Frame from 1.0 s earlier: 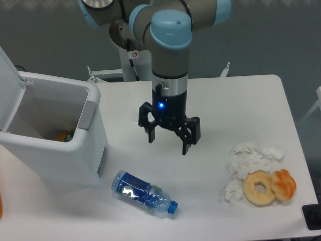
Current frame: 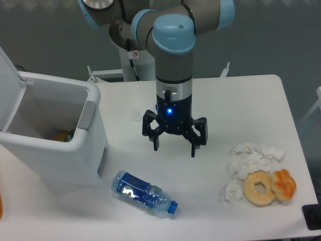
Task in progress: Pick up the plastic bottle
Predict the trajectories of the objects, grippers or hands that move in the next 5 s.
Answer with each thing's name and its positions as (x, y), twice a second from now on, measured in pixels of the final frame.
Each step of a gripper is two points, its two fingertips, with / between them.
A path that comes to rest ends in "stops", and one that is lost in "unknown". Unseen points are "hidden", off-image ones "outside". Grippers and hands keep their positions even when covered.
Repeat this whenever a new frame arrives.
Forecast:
gripper: (192, 154)/(158, 149) (192, 158)/(159, 160) (181, 172)/(150, 179) (182, 168)/(155, 181) (179, 167)/(158, 184) (174, 175)/(157, 196) (164, 185)/(145, 205) (160, 187)/(141, 206) (161, 187)/(142, 207) (157, 190)/(140, 206) (156, 191)/(141, 205)

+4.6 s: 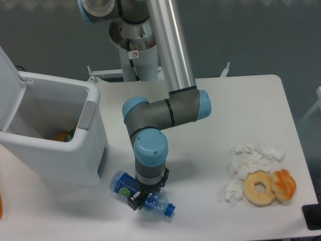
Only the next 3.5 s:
blue plastic bottle: (141, 194) (144, 193) (146, 191) (152, 189) (163, 184) (163, 185) (163, 182) (166, 179)
gripper: (157, 189)/(140, 206) (156, 191)/(141, 205) (158, 192)/(141, 205) (170, 188)/(148, 198) (182, 184)/(155, 186) (177, 192)/(149, 187) (176, 186)/(147, 178) (180, 184)/(150, 176)

